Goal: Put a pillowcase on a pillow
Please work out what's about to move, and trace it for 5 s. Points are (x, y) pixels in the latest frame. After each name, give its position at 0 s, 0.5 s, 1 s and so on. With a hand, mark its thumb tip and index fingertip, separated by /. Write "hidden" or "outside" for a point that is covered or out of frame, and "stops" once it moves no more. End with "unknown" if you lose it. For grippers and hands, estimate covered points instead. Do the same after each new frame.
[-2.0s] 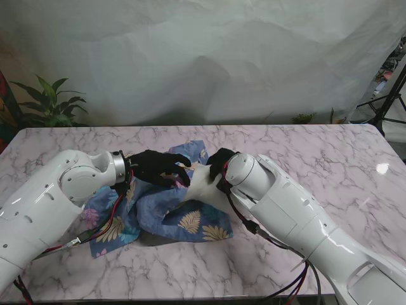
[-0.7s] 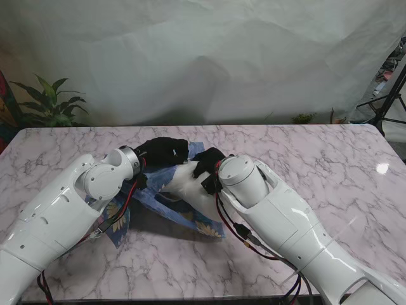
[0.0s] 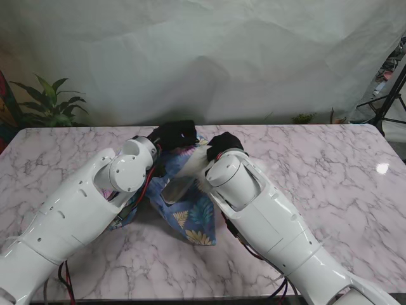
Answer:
blue leaf-patterned pillowcase: (166, 189) (166, 192) (164, 192) (163, 192) (163, 192) (162, 192) (161, 191) (163, 189) (162, 185) (159, 183) (154, 185)
white pillow: (196, 176) (197, 178) (196, 180) (196, 181) (195, 182) (194, 182) (193, 182) (193, 182) (191, 183) (189, 184) (188, 188)
left hand: (192, 142)/(197, 140) (202, 151)/(209, 147) (184, 170)/(203, 161) (180, 170)/(192, 173) (178, 168)/(186, 177) (176, 167)/(185, 170) (174, 167)/(183, 158) (181, 163)/(187, 155) (191, 157)/(194, 153) (196, 155)/(200, 152) (196, 160)/(201, 158)
right hand: (209, 159)/(207, 146) (209, 165)/(207, 151) (207, 169)/(205, 157) (206, 171)/(203, 158) (205, 173)/(203, 158) (204, 174)/(202, 158) (203, 174)/(201, 159) (202, 175)/(200, 160) (198, 173)/(198, 158) (195, 173)/(197, 158) (191, 175)/(194, 160)

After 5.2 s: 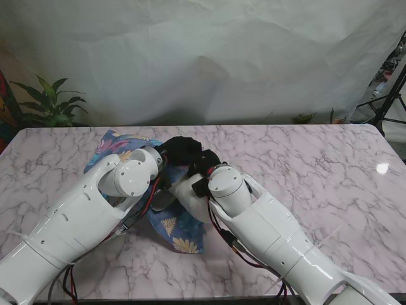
blue leaf-patterned pillowcase: (152, 186) (153, 196) (156, 193) (171, 187) (194, 183) (217, 179) (223, 177) stops
white pillow: (187, 191) (189, 198) (189, 204) (197, 213) (213, 221) (229, 228) (232, 230) stops
left hand: (196, 163)/(201, 160) (189, 179)/(200, 173) (194, 191)/(203, 182) (191, 191)/(201, 181) (188, 190)/(198, 180) (186, 188)/(196, 180) (189, 176)/(194, 165) (201, 181)/(206, 168) (203, 184)/(207, 172) (202, 183)/(206, 172) (200, 182)/(203, 171)
right hand: (189, 175)/(193, 161) (189, 183)/(193, 169) (194, 190)/(191, 175) (201, 192)/(195, 182) (208, 190)/(206, 185) (214, 187)/(217, 188) (215, 183)/(220, 185) (219, 184)/(223, 186) (220, 202)/(221, 187) (221, 219)/(208, 185) (221, 222)/(207, 186)

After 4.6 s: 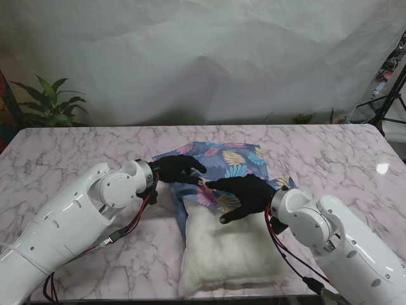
blue leaf-patterned pillowcase: (223, 179) (224, 178) (226, 168) (242, 157) (253, 156) (264, 155) (267, 154) (268, 155) (269, 156) stops
white pillow: (232, 230) (232, 229) (232, 214) (236, 198) (241, 195) (247, 193) (250, 192) (253, 191) (253, 190) (249, 191) (246, 191)
left hand: (202, 183)/(206, 172) (199, 182)/(203, 171) (195, 178)/(198, 166) (192, 177)/(194, 165) (199, 192)/(206, 172) (206, 210)/(220, 180) (216, 216)/(232, 186) (223, 213)/(241, 189) (221, 199)/(238, 186) (214, 199)/(229, 189) (210, 200)/(225, 191)
right hand: (221, 221)/(206, 184) (221, 222)/(207, 186) (223, 207)/(213, 172) (230, 190)/(229, 159) (235, 176)/(241, 147) (241, 160)/(253, 134) (244, 160)/(257, 133) (247, 174)/(259, 145) (244, 180)/(252, 153) (233, 170)/(238, 147) (235, 177)/(236, 161)

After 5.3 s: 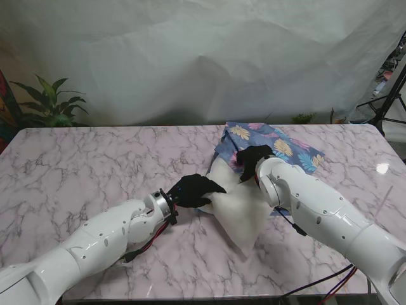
blue leaf-patterned pillowcase: (266, 158) (266, 158) (259, 159) (256, 160) (255, 162) (252, 165) (263, 171) (268, 173) (268, 173) (268, 171) (268, 169)
white pillow: (246, 192) (244, 191) (244, 181) (240, 178) (236, 176) (231, 174) (231, 186) (227, 193) (228, 192) (231, 186) (234, 179)
left hand: (211, 201)/(226, 192) (210, 201)/(222, 191) (213, 192)/(221, 180) (207, 184)/(214, 171) (199, 177)/(205, 163) (193, 167)/(200, 154) (195, 182)/(209, 169) (183, 205)/(203, 176) (196, 216)/(220, 183) (201, 202)/(220, 181) (206, 189)/(220, 178)
right hand: (240, 180)/(239, 163) (238, 166)/(233, 156) (220, 165)/(217, 154) (221, 170)/(216, 160) (216, 167)/(213, 156) (210, 166)/(207, 155) (226, 170)/(224, 159) (234, 170)/(233, 159) (232, 165)/(231, 155) (226, 166)/(225, 155) (220, 167)/(220, 156)

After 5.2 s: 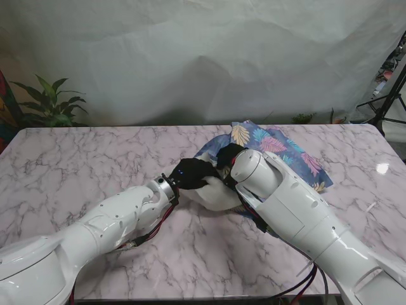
blue leaf-patterned pillowcase: (268, 168) (264, 167) (259, 165) (255, 164) (255, 163) (255, 163) (255, 162) (253, 160) (251, 159) (249, 163) (248, 170)
white pillow: (235, 177) (233, 175) (232, 173) (231, 171) (232, 170) (234, 168) (235, 165) (236, 160) (235, 157) (233, 157) (235, 161)
left hand: (207, 184)/(220, 177) (208, 180)/(221, 174) (210, 177)/(221, 170) (211, 173)/(221, 166) (211, 171)/(221, 163) (212, 168)/(220, 160) (211, 165)/(219, 156) (211, 160)/(216, 150) (210, 155)/(215, 144) (210, 153)/(215, 142) (212, 153)/(218, 142)
right hand: (218, 168)/(218, 156) (223, 167)/(227, 155) (227, 166)/(236, 153) (232, 166)/(246, 152) (241, 179)/(255, 166) (251, 192)/(264, 180) (255, 194)/(266, 184) (246, 182)/(252, 176) (232, 183)/(238, 180) (220, 193)/(227, 192) (203, 199)/(211, 198)

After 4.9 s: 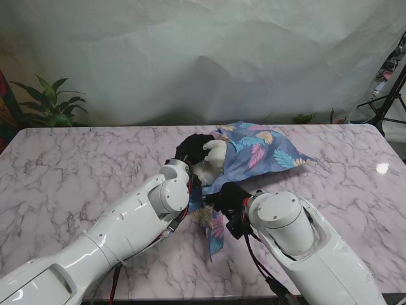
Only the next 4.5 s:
blue leaf-patterned pillowcase: (246, 168) (254, 178) (260, 189) (256, 192) (254, 196) (253, 194) (249, 186) (244, 182) stops
white pillow: (233, 158) (244, 170) (249, 186) (246, 189) (245, 192) (245, 190) (243, 183) (239, 179) (240, 180) (240, 184)
left hand: (209, 151)/(215, 140) (223, 159)/(231, 149) (232, 186)/(242, 177) (230, 191)/(241, 182) (229, 193)/(241, 184) (233, 194)/(243, 184) (232, 192)/(242, 178) (234, 187)/(241, 171) (233, 188)/(241, 167) (233, 190)/(240, 161)
right hand: (204, 199)/(213, 198) (199, 201)/(207, 201) (213, 205)/(221, 207) (216, 223)/(221, 238) (221, 200)/(230, 205) (231, 208)/(231, 185) (230, 209)/(228, 183) (225, 198)/(228, 175) (227, 187)/(233, 164) (231, 180)/(237, 149)

